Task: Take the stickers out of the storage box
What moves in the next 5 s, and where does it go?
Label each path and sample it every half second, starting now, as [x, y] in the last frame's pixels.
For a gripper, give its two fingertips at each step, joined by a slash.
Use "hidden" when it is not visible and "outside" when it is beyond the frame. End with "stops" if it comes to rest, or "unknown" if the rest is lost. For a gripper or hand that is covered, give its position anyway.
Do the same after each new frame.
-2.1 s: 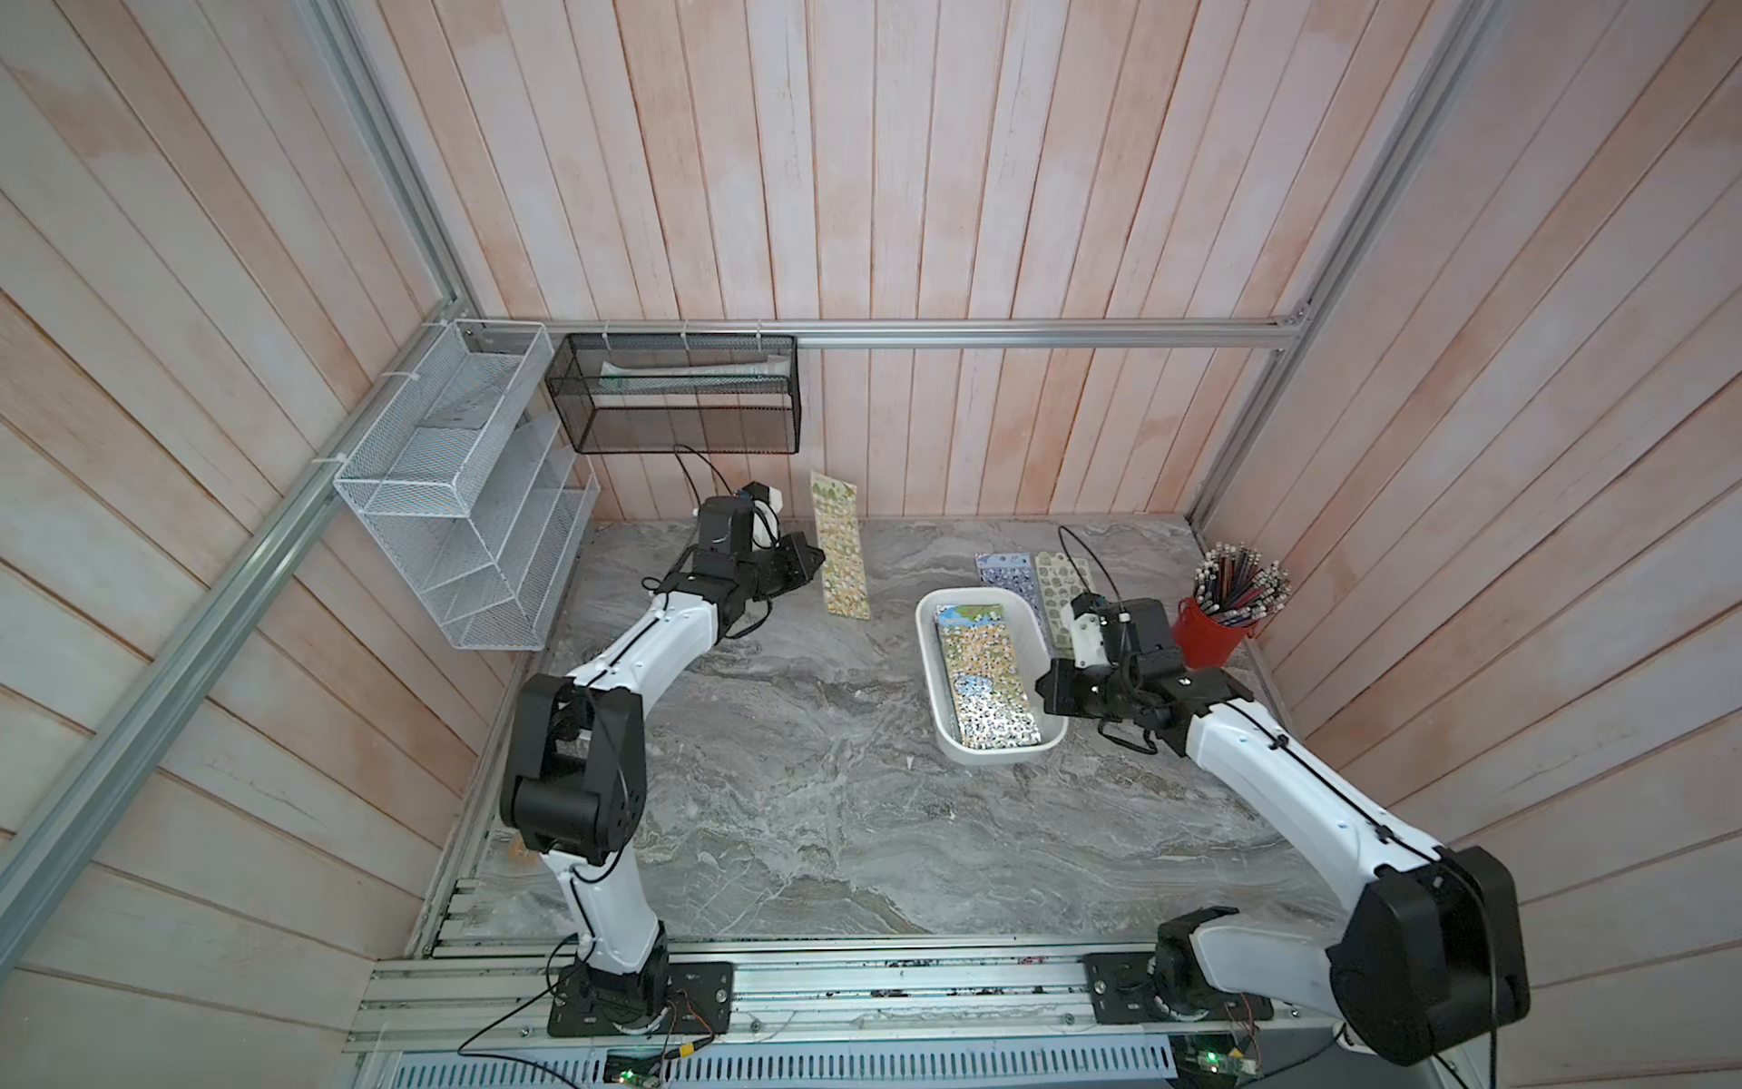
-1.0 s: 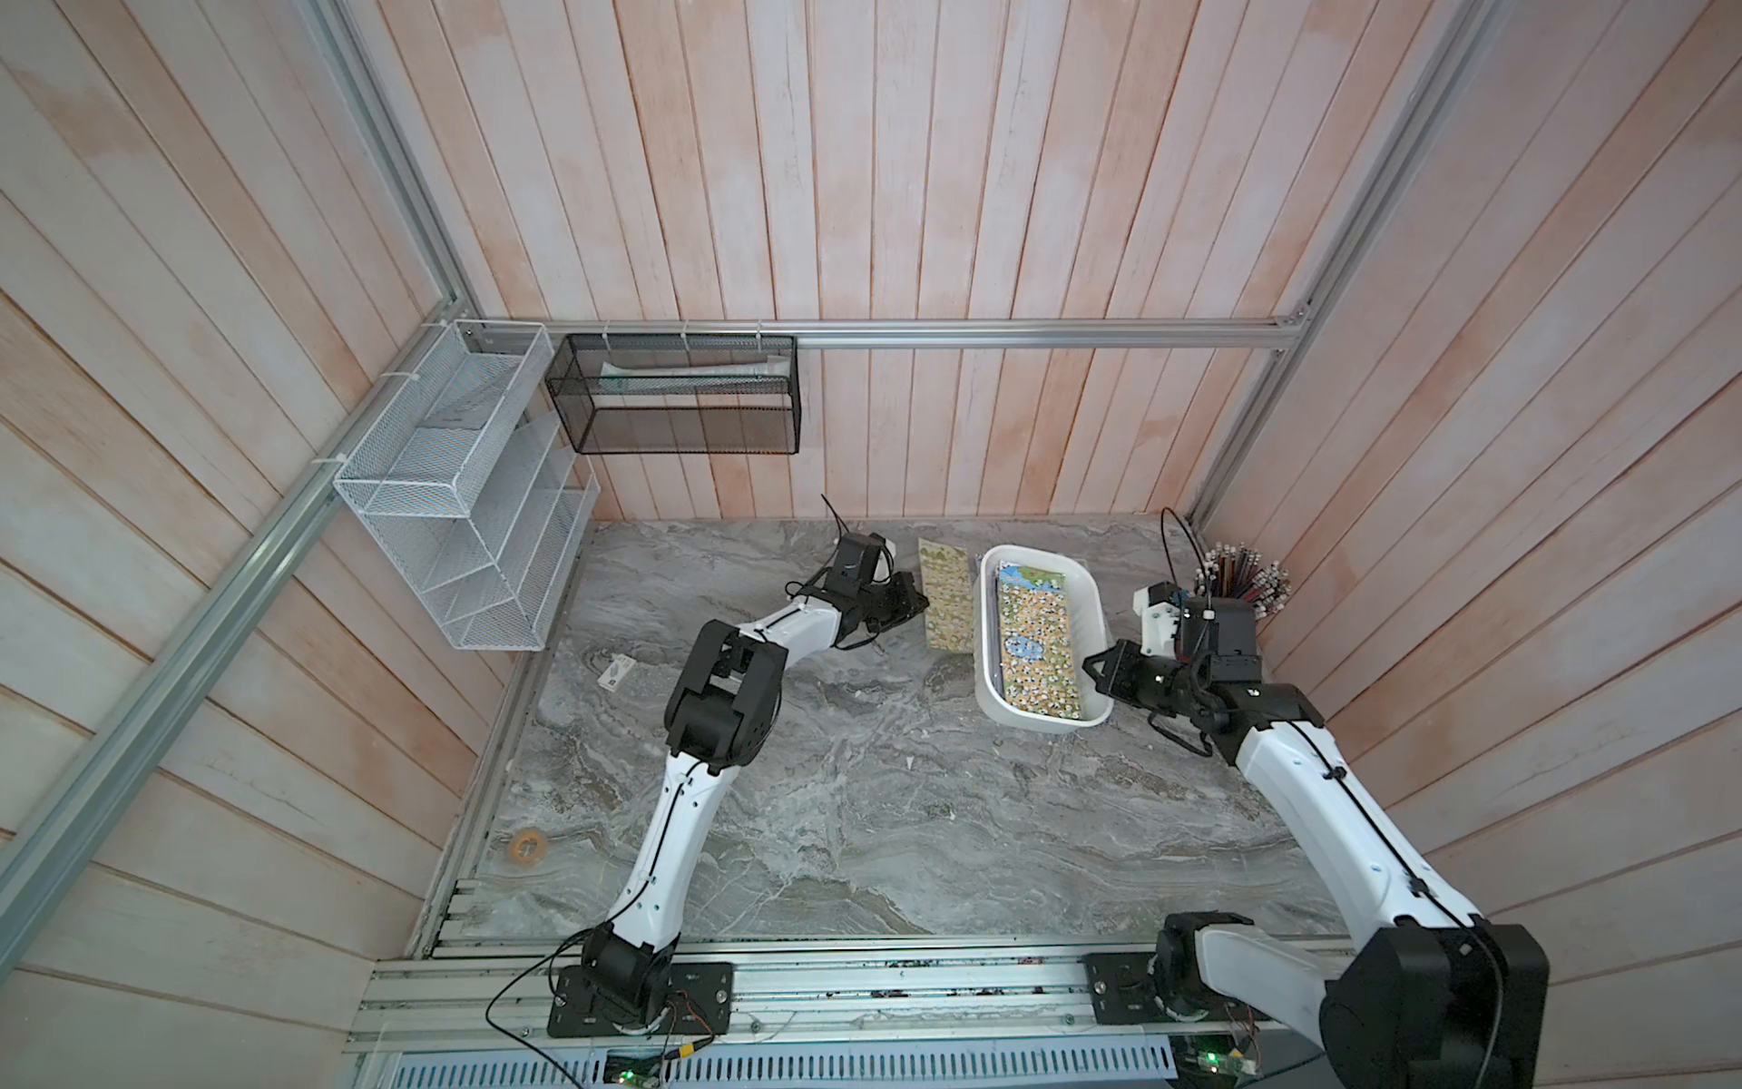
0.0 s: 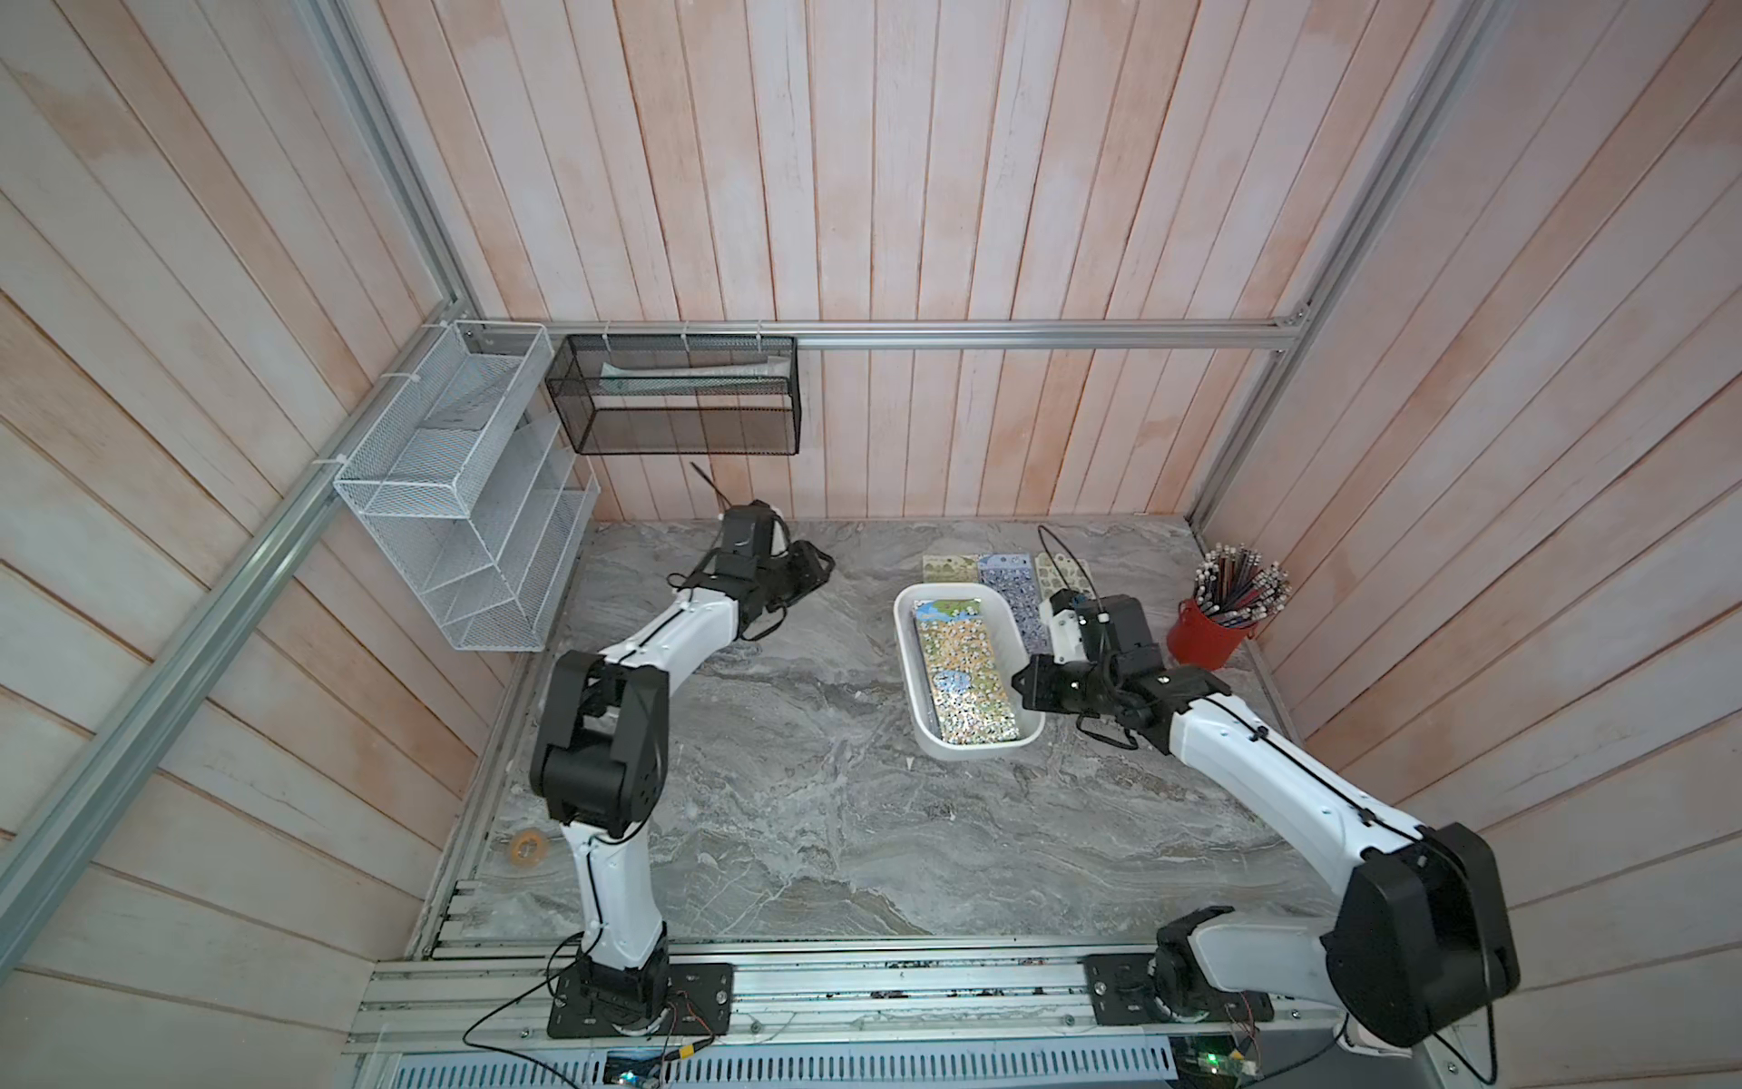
white storage box: [969, 670] [921, 697] stops
orange sticker sheet with blue-green header: [964, 672] [918, 698] stops
robot's left gripper: [816, 574]/[835, 562] [821, 639]/[839, 633] [874, 681]/[894, 679] [882, 701]/[905, 699] [889, 700]/[915, 697] [891, 699]/[915, 697] [900, 683]/[918, 681] [891, 689]/[915, 685] [888, 711]/[915, 707] stops
robot's right gripper: [1014, 680]/[1017, 681] [966, 702]/[969, 702] stops

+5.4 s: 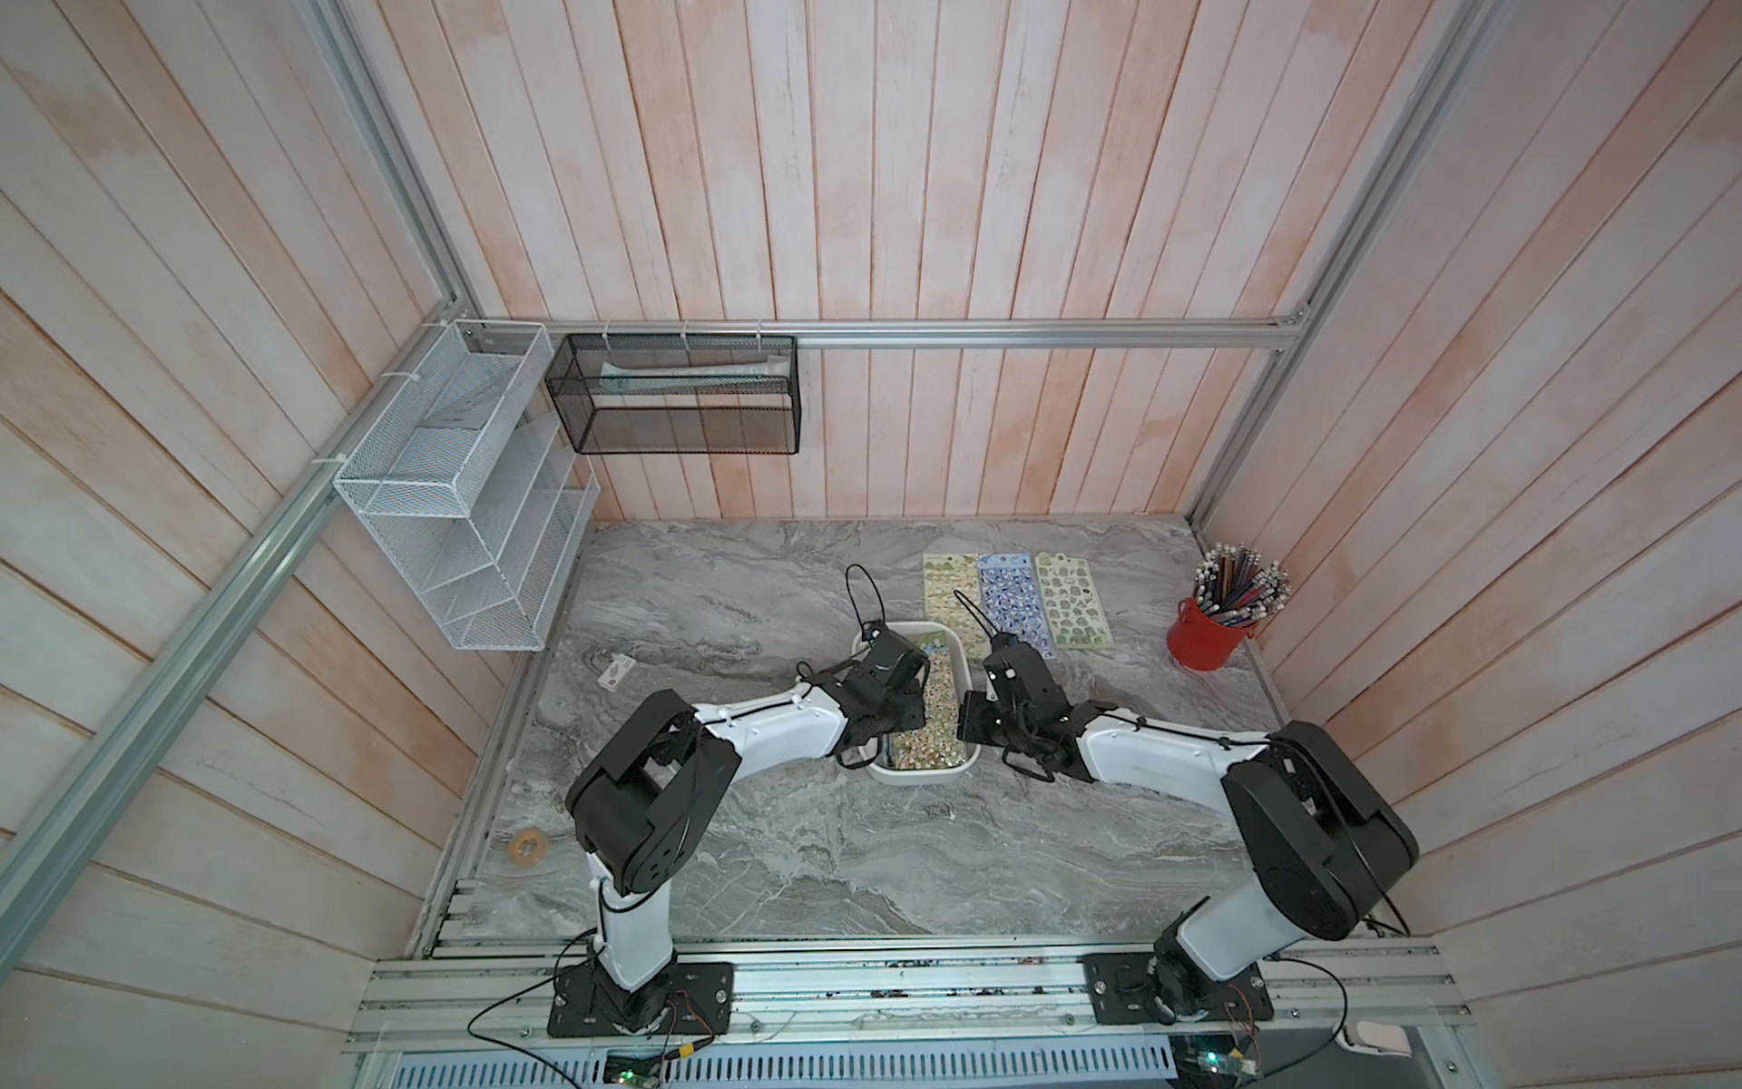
white storage box: [920, 700] [918, 695] [915, 694] [915, 694] [919, 703] [979, 677] [1018, 659] [1004, 666] [991, 672] [943, 692] [908, 706]
orange sticker sheet with blue-green header: [923, 702] [927, 691] [930, 687] [907, 666] [862, 568] [861, 566] [872, 585] [880, 591] [889, 597] stops
purple sticker sheet with black border: hidden [915, 702] [912, 700] [912, 702] [918, 711] [977, 685] [1016, 667] [1003, 672] [990, 678] [943, 697] [910, 709]
pink multicoloured sticker sheet: hidden hidden hidden [912, 697] [916, 706] [973, 680] [1010, 662] [998, 668] [985, 675] [937, 694] [904, 707]
robot's left gripper: [891, 708]/[920, 704] [900, 693]/[924, 688] [913, 688]/[916, 687] [889, 674]/[890, 674] [845, 561]/[846, 561] [838, 580]/[839, 580] [861, 580]/[862, 580] [874, 596]/[875, 596] [856, 597]/[875, 591] [786, 567]/[807, 560] [845, 660]/[869, 658]
robot's right gripper: [961, 713]/[964, 713] [958, 711]/[961, 712] [956, 708]/[959, 709] [955, 708]/[958, 709] [961, 714]/[964, 715] [1038, 687]/[1040, 688] [1066, 684]/[1069, 685] [1066, 682]/[1069, 683] [1061, 677]/[1064, 678] [982, 705]/[985, 705] [945, 707]/[948, 708]

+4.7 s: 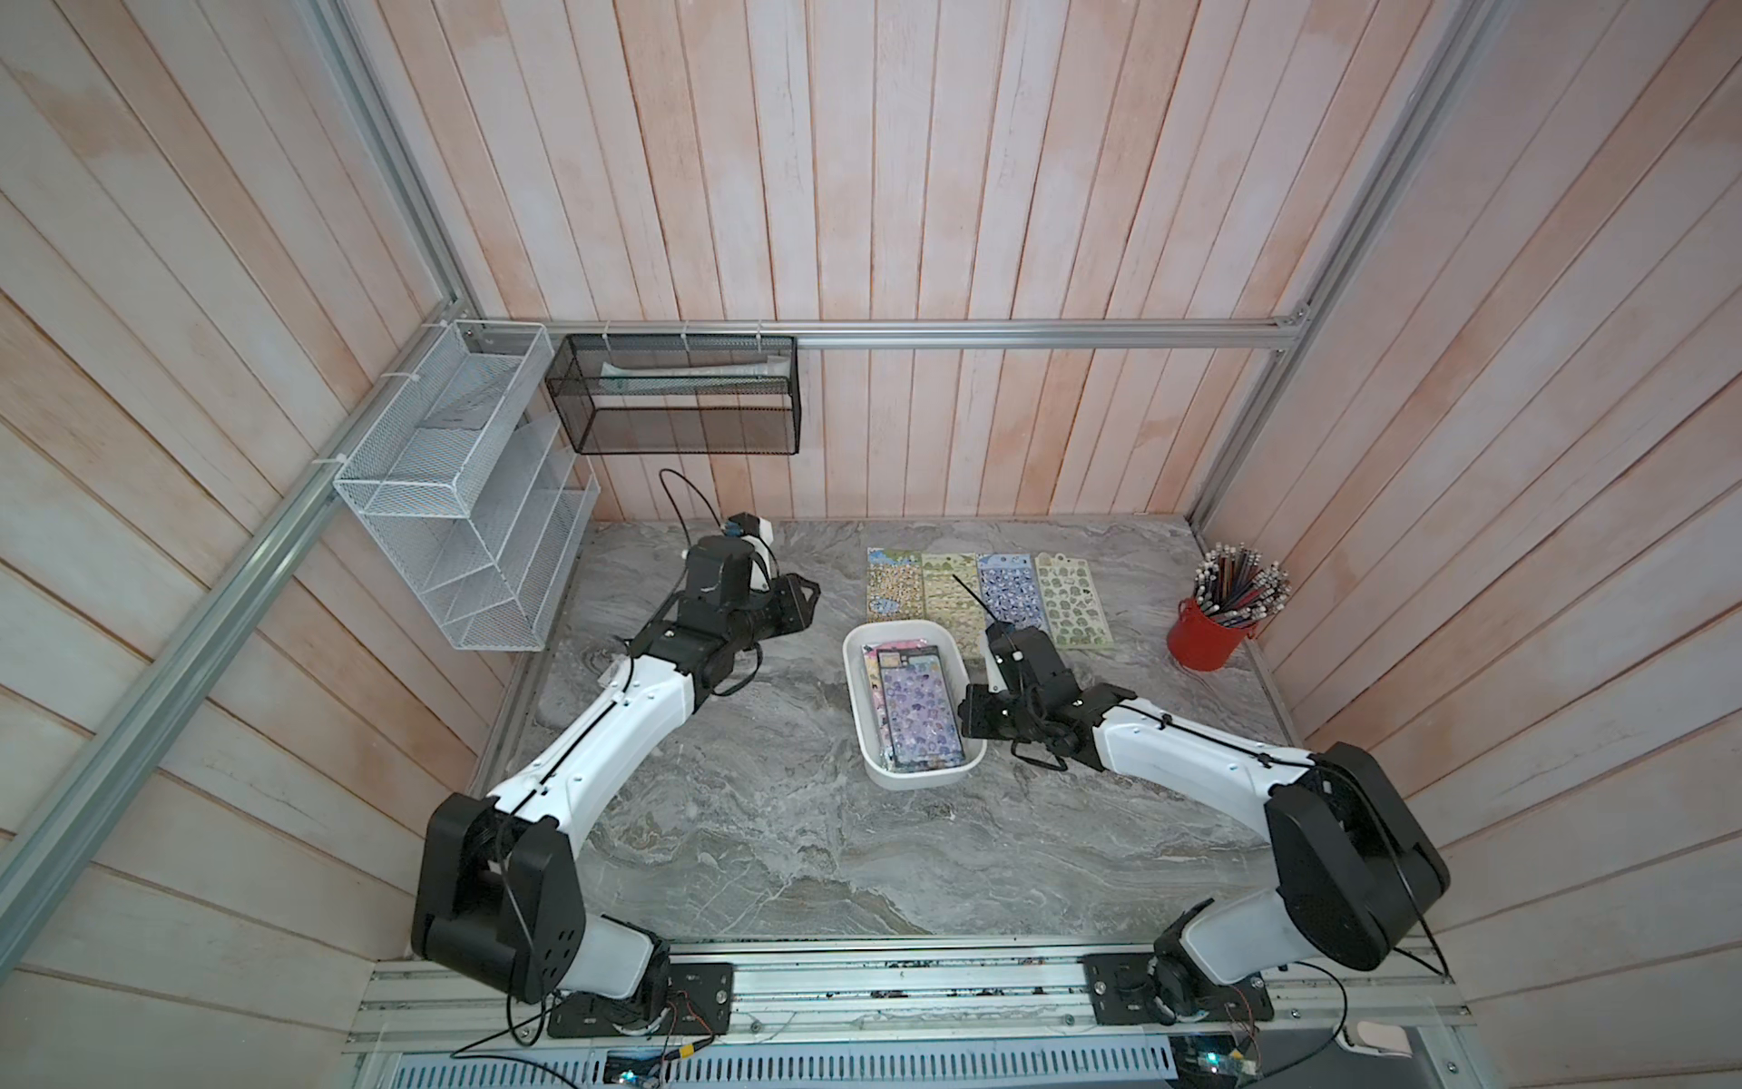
robot's left gripper: [799, 595]/[820, 590] [861, 683]/[886, 682] [871, 712]/[899, 712] [871, 709]/[905, 709] [867, 707]/[902, 705] [868, 707]/[909, 703] [881, 707]/[905, 704] [874, 703]/[907, 698] [864, 712]/[904, 707] stops

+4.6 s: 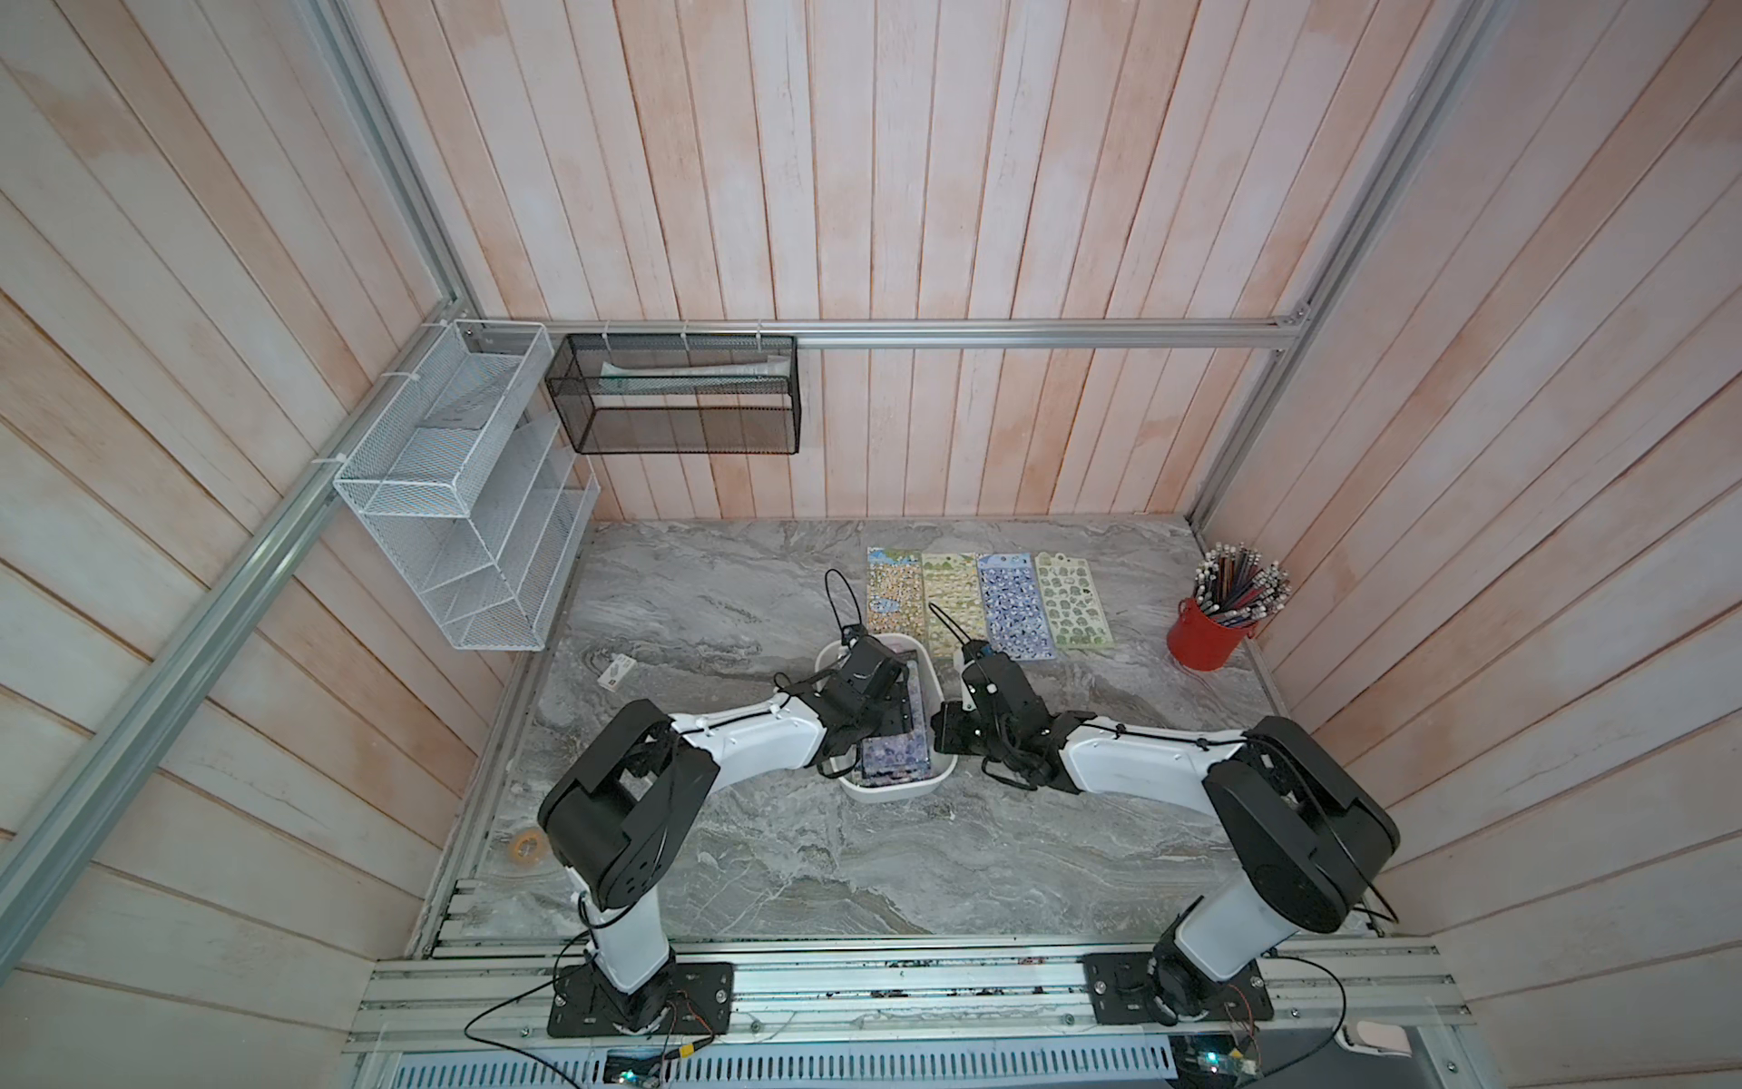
white storage box: [887, 716] [885, 716] [882, 717] [879, 719] [881, 719] [890, 717] [889, 711] [887, 711] [889, 715] [944, 690] [987, 677]
purple sticker sheet with black border: [893, 716] [890, 716] [887, 717] [885, 719] [886, 719] [893, 719] [896, 708] [895, 708] [854, 623] [822, 586] [810, 582]
pink multicoloured sticker sheet: [887, 719] [885, 719] [882, 720] [879, 721] [881, 721] [887, 720] [884, 713] [882, 713] [884, 718] [939, 694] [982, 682]
robot's left gripper: [858, 709]/[905, 704] [854, 702]/[901, 697] [841, 696]/[890, 690] [846, 705]/[893, 698] [849, 705]/[893, 696] [860, 700]/[895, 691] [871, 686]/[884, 683] [877, 683]/[878, 683] [836, 599]/[836, 598] [783, 532]/[783, 532] [794, 571]/[795, 571]
robot's right gripper: [934, 721]/[937, 721] [931, 722]/[934, 722] [929, 723]/[932, 723] [928, 722]/[931, 722] [928, 722]/[931, 722] [926, 722]/[929, 722] [927, 721]/[930, 722] [926, 720]/[928, 720] [930, 721]/[932, 722] [974, 712]/[977, 712] [1042, 692]/[1045, 692]

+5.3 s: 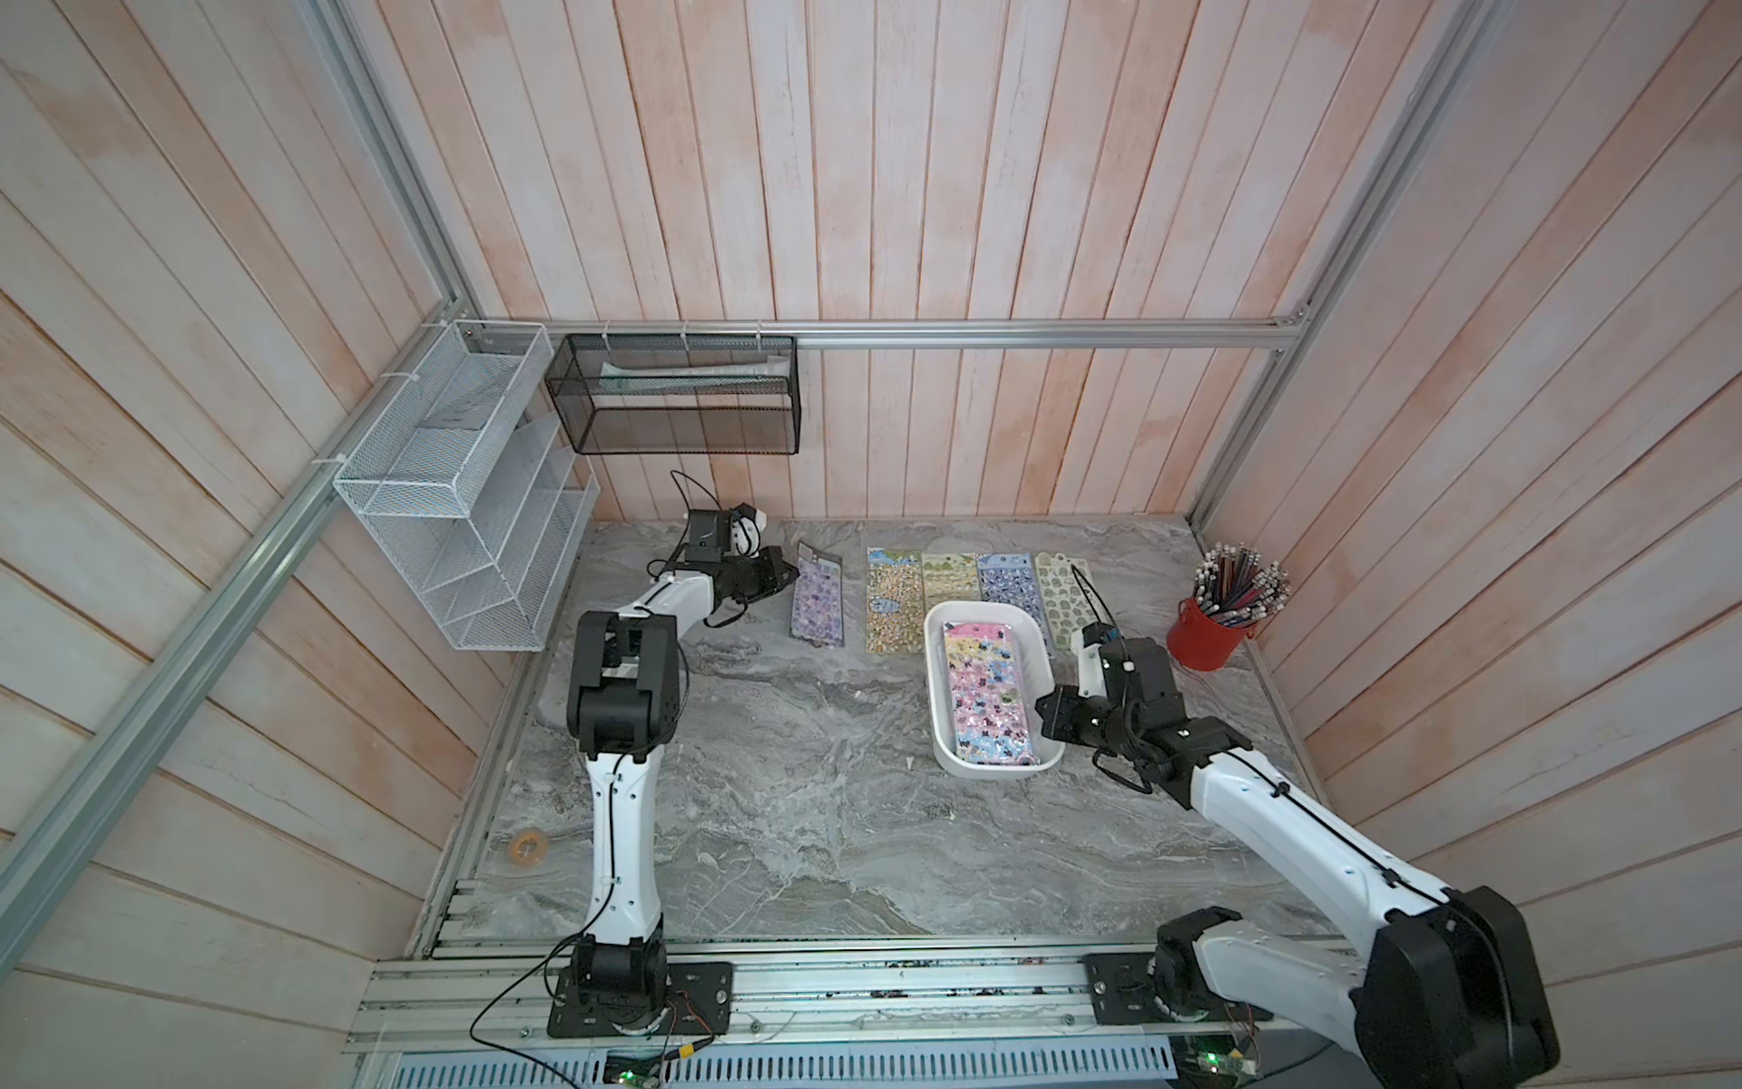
white storage box: [991, 689] [988, 691] [977, 702] [941, 718] [929, 715] [926, 717] stops
pink multicoloured sticker sheet: [985, 692] [983, 694] [972, 705] [935, 721] [924, 718] stops
robot's left gripper: [799, 572]/[799, 571] [820, 580]/[820, 580] [796, 575]/[816, 568] [795, 536]/[817, 531] [878, 655]/[901, 655] [886, 695]/[917, 696] [885, 712]/[921, 712] stops
robot's right gripper: [1039, 704]/[1042, 704] [1037, 704]/[1040, 705] [1023, 712]/[1026, 713] [982, 730]/[985, 730] [971, 720]/[974, 721] stops

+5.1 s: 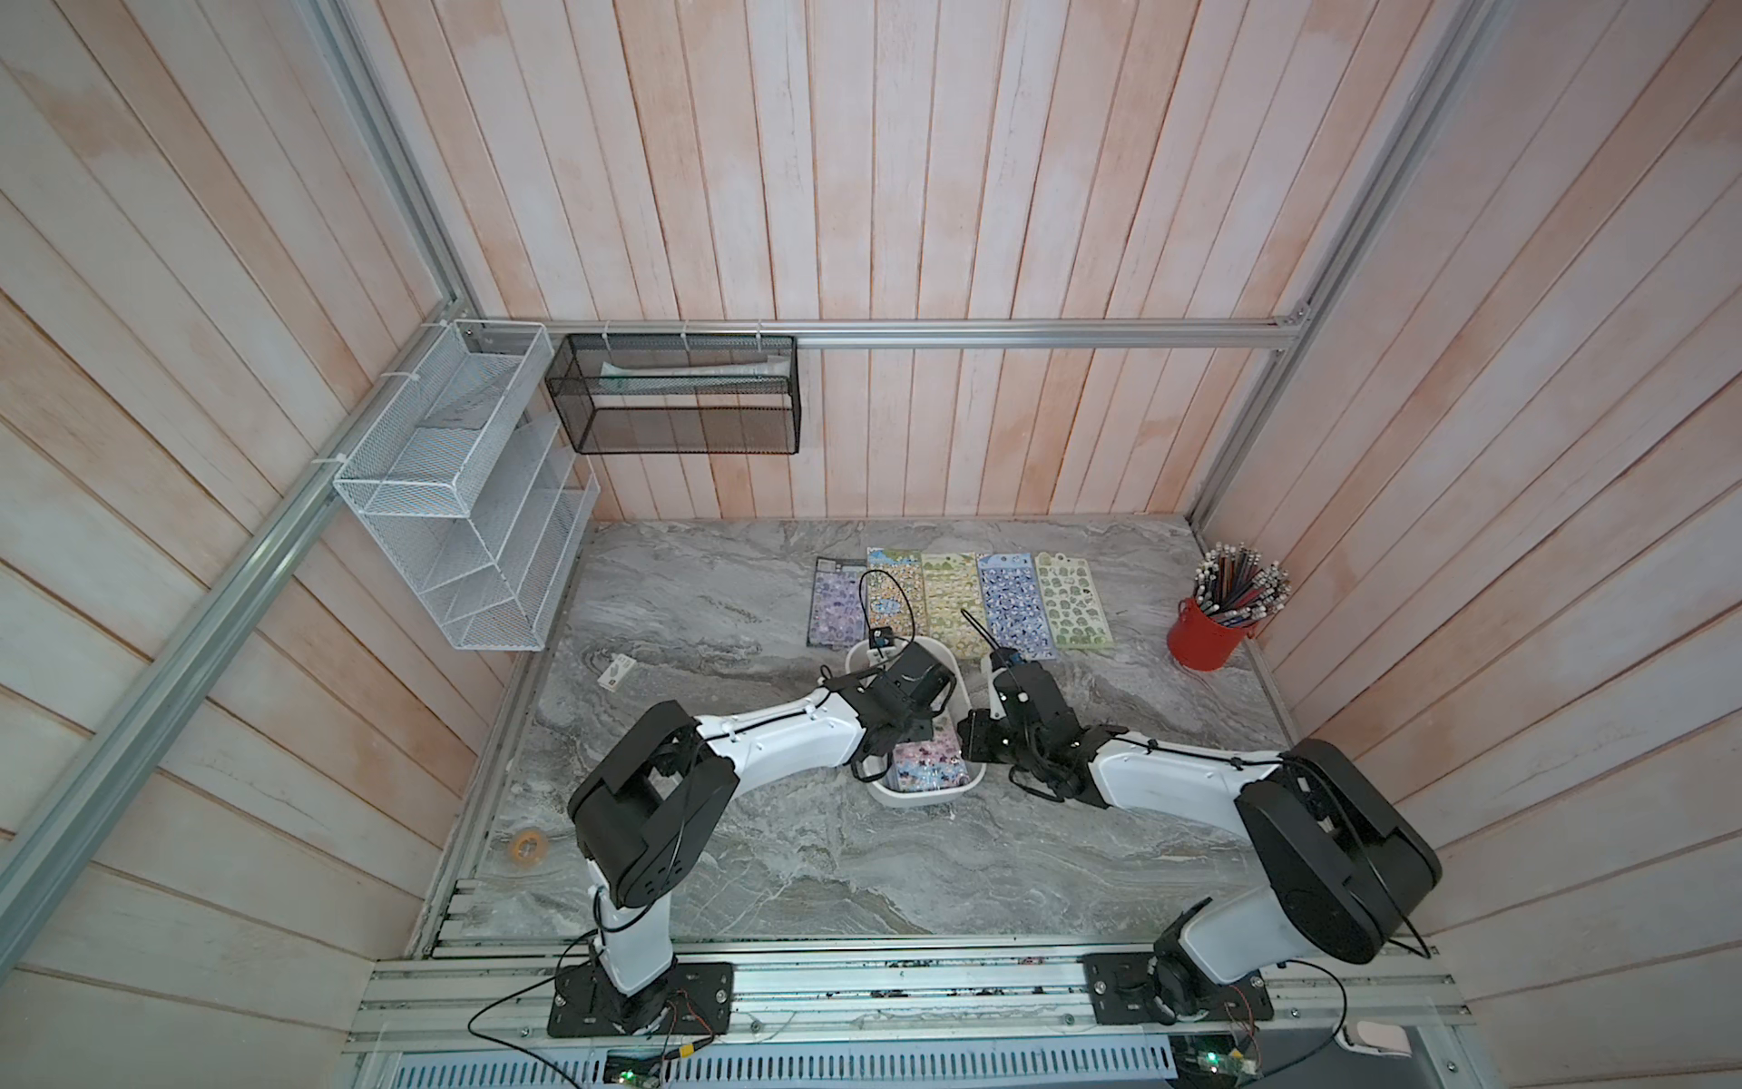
pink multicoloured sticker sheet: [917, 721] [917, 719] [915, 713] [909, 702] [902, 665] [886, 631] [840, 612] [793, 594] [770, 585] [781, 591] [781, 599]
robot's left gripper: [887, 715]/[916, 712] [898, 704]/[919, 701] [898, 701]/[924, 697] [906, 691]/[927, 688] [917, 695]/[918, 695] [862, 604]/[863, 604] [768, 564]/[770, 564] [748, 574]/[749, 574] [760, 580]/[760, 579] [762, 582]/[770, 580] [747, 584]/[767, 580]

